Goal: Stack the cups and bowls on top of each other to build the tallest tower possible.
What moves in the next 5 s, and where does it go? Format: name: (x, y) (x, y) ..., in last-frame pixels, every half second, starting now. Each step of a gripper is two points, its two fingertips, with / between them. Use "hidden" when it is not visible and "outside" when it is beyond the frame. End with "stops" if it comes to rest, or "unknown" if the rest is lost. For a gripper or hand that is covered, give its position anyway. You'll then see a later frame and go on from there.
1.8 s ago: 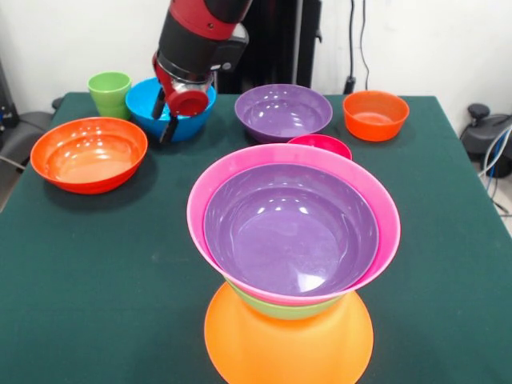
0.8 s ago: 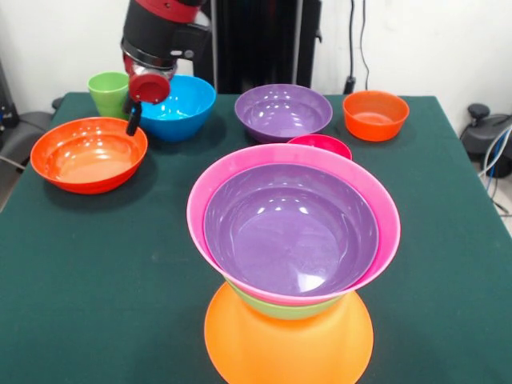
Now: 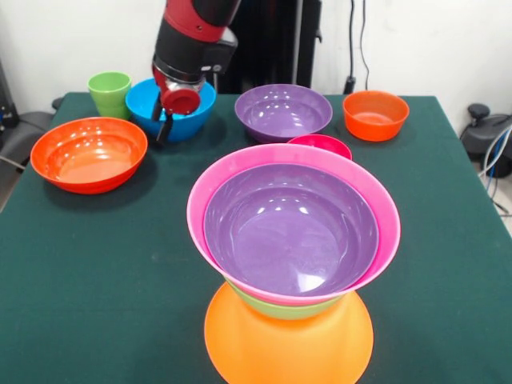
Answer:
blue bowl: (171, 109) (171, 109) (171, 108) (171, 107) (171, 107) (170, 105) (167, 101) (166, 100) (170, 102) (182, 96) (188, 90)
gripper: (160, 139)/(156, 122) (174, 137)/(168, 121) (184, 134)/(178, 118) (193, 130)/(186, 114) (192, 132)/(186, 116) (190, 135)/(183, 119) (187, 126)/(187, 126) (178, 121)/(178, 121) (168, 118)/(168, 118) (185, 114)/(185, 114) (194, 113)/(194, 113)

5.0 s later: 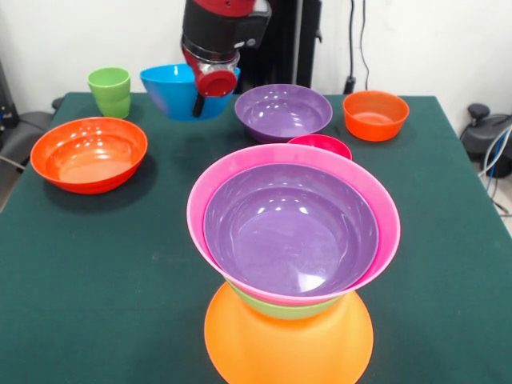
blue bowl: (190, 91) (171, 84) (163, 82) (176, 95) (196, 111) (206, 118) (210, 126) (233, 126) (239, 109) (229, 86) (209, 70)
large pink bowl: (294, 225) (294, 225) (294, 225) (294, 225) (294, 225) (297, 227) (311, 236) (320, 241) stops
purple bowl: (291, 230) (291, 230) (291, 230) (291, 230) (291, 230) (294, 232) (308, 242) (317, 246) stops
green bowl: (288, 260) (288, 260) (288, 260) (288, 260) (288, 260) (291, 262) (304, 271) (313, 276) stops
gripper: (193, 113)/(193, 113) (178, 111)/(178, 111) (171, 113)/(171, 113) (186, 134)/(186, 134) (200, 156)/(200, 156) (206, 163)/(206, 163) (211, 174)/(211, 174) (227, 179)/(227, 179) (233, 151)/(233, 151) (212, 124)/(212, 124) (199, 105)/(199, 105)

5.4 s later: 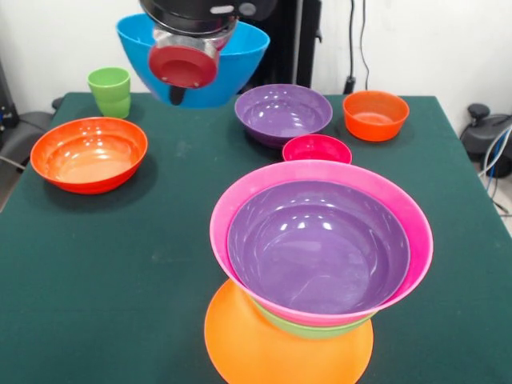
blue bowl: (193, 58) (171, 58) (178, 78) (207, 115) (248, 147) (285, 170) (306, 179) (307, 186) (304, 198) (307, 203) (312, 213)
gripper: (175, 97)/(175, 97) (150, 99)/(150, 99) (154, 112)/(154, 112) (195, 162)/(195, 162) (247, 205)/(247, 205) (271, 225)/(271, 225) (280, 232)/(280, 232) (289, 242)/(289, 242) (281, 256)/(281, 256) (282, 261)/(282, 261) (287, 263)/(287, 263)

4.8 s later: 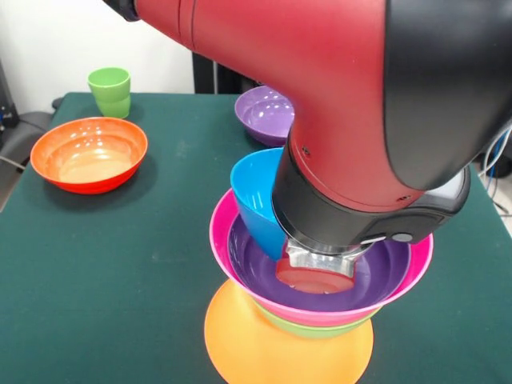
blue bowl: (310, 206) (314, 228) (306, 233) stops
gripper: (287, 263)/(287, 263) (284, 275)/(287, 253) (281, 285)/(286, 243) (274, 281)/(281, 240) (268, 272)/(277, 231) (278, 233)/(288, 194) (254, 140)/(269, 109) (162, 67)/(179, 42) (101, 47)/(113, 23) (62, 66)/(71, 45) (41, 97)/(50, 77)

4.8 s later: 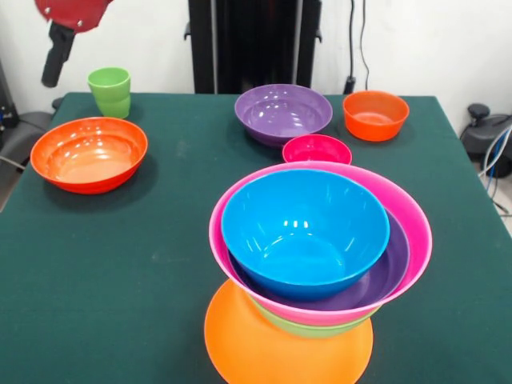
gripper: (46, 82)/(55, 63) (41, 109)/(50, 89) (55, 132)/(61, 113) (83, 139)/(88, 119) (94, 132)/(98, 113) (122, 138)/(124, 119) (159, 141)/(163, 122) (199, 138)/(207, 121) (242, 136)/(252, 119) (254, 136)/(265, 120) (222, 150)/(234, 136)

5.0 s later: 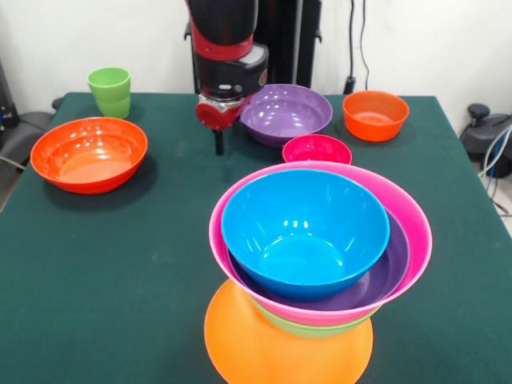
purple bowl: (283, 115) (286, 115) (297, 111) (307, 109) (309, 108) (309, 108) (309, 108) (309, 107) (299, 102) (271, 88) (245, 76)
small orange bowl: (375, 116) (375, 116) (379, 115) (386, 115) stops
gripper: (224, 149)/(236, 135) (222, 154)/(233, 140) (234, 148)/(243, 133) (251, 134)/(259, 118) (257, 124)/(264, 108) (267, 125)/(273, 110) (282, 134)/(288, 118) (288, 130)/(288, 129) (287, 125)/(287, 125) (266, 104)/(266, 104) (238, 88)/(238, 88)

